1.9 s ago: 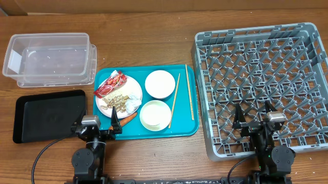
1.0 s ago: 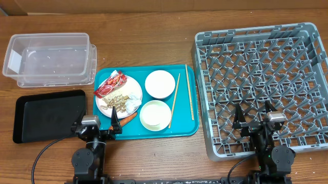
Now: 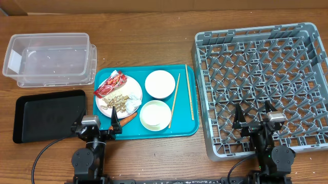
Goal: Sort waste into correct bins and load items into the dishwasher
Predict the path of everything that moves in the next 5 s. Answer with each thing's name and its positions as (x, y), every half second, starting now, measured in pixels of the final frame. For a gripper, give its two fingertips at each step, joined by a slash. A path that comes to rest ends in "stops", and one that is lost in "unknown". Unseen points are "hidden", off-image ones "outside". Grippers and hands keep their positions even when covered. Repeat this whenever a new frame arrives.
crumpled white napkin: (133, 103) (133, 103) (133, 103) (133, 103) (133, 103) (133, 103) (131, 102) (127, 100) (112, 81) hidden (69, 65)
robot's left gripper: (86, 109)/(113, 107) (86, 109)/(113, 107) (85, 112)/(113, 110) (83, 101)/(112, 99) (96, 87)/(122, 84) (118, 98)/(140, 93) (125, 104)/(139, 101) (131, 103)/(132, 103) (111, 78)/(111, 78) (64, 51)/(64, 51) (64, 58)/(77, 53)
robot's right gripper: (238, 104)/(265, 101) (238, 103)/(265, 102) (245, 103)/(269, 106) (249, 91)/(274, 99) (245, 89)/(271, 99) (250, 87)/(276, 98) (250, 89)/(276, 100) stops

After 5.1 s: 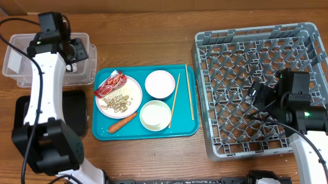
red snack wrapper: (111, 84) (111, 85) (110, 87) (107, 91) (91, 63) (79, 59) (78, 60) (78, 60) hidden hidden (78, 60)
robot's left gripper: (71, 57)/(85, 53) (103, 73)/(119, 74) (109, 84)/(117, 85) (109, 83)/(109, 83) (92, 48)/(92, 48) (54, 44)/(61, 42) (58, 59)/(70, 56) (82, 77)/(90, 76) (113, 101)/(124, 100) (133, 111)/(146, 109) (146, 115)/(146, 115)

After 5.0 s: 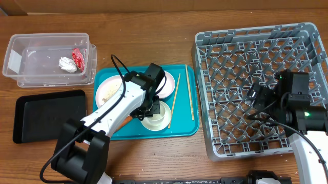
white cup: (155, 113) (169, 97) (184, 81) (195, 72) (203, 75) (202, 74) (223, 68) (298, 97) (301, 113) (297, 118) (299, 116)
robot's left gripper: (146, 115)/(146, 115) (151, 87)/(151, 87) (176, 75)/(176, 75) (197, 75)/(198, 75) (199, 76)/(199, 75) (196, 76)/(200, 74) (151, 77)/(162, 74) (119, 76)/(134, 73) (118, 77)/(134, 73) (114, 80)/(136, 76) (97, 93)/(124, 86)
robot's right gripper: (249, 94)/(276, 104) (246, 86)/(272, 95) (210, 79)/(218, 72) (202, 87)/(204, 76) (203, 84)/(204, 74) (203, 83)/(205, 74) (224, 75)/(233, 75) (296, 95)/(309, 108) (297, 108)/(310, 122) (289, 104)/(304, 121) (218, 64)/(237, 65)

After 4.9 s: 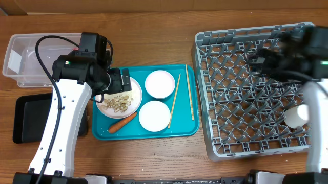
pale pink bowl: (160, 84) (160, 84) (162, 85) hidden hidden hidden hidden (294, 58) hidden (280, 68) (280, 68)
robot's left gripper: (100, 91)/(128, 85) (85, 96)/(111, 84) (84, 96)/(110, 84) (84, 96)/(110, 84) (81, 90)/(107, 78) (81, 79)/(106, 66) stops
robot's right gripper: (240, 62)/(259, 67) (174, 80)/(190, 76) (172, 86)/(180, 85) (181, 74)/(181, 74) (254, 28)/(254, 28) outside outside (289, 71)/(301, 74) (274, 56)/(297, 61) (191, 58)/(209, 55) (164, 102)/(179, 94)

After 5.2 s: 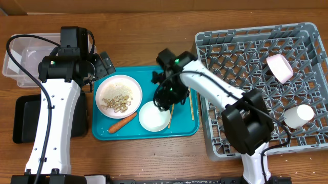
white bowl: (155, 116) (157, 116) hidden hidden (278, 42) (258, 53) hidden (251, 64) stops
robot's right gripper: (162, 110)/(174, 103) (170, 112)/(172, 111) (181, 75)/(181, 75) (285, 26)/(286, 26) (283, 50)/(283, 50) (252, 64)/(263, 64) (233, 55)/(256, 57) (182, 74)/(201, 69) (177, 88)/(194, 84) (179, 92)/(192, 89) (187, 91)/(189, 91)

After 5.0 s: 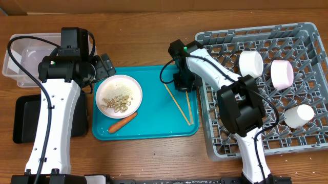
wooden chopstick: (175, 101) (175, 101) (175, 101) (175, 101) (175, 101) (175, 101) (175, 101) (175, 101) (176, 102) (178, 103) (180, 105)
wooden chopstick: (188, 97) (201, 90) (214, 86) (215, 94) (216, 98) hidden hidden hidden hidden hidden hidden
robot's right gripper: (187, 91)/(189, 91) (191, 79)/(191, 79) (220, 73)/(221, 73) (215, 85)/(215, 85) (214, 97)/(218, 96) (211, 75)/(222, 74) (210, 79)/(225, 81) (168, 84)/(185, 85) (172, 96)/(186, 98) (179, 101)/(183, 101) (182, 102)/(183, 102)

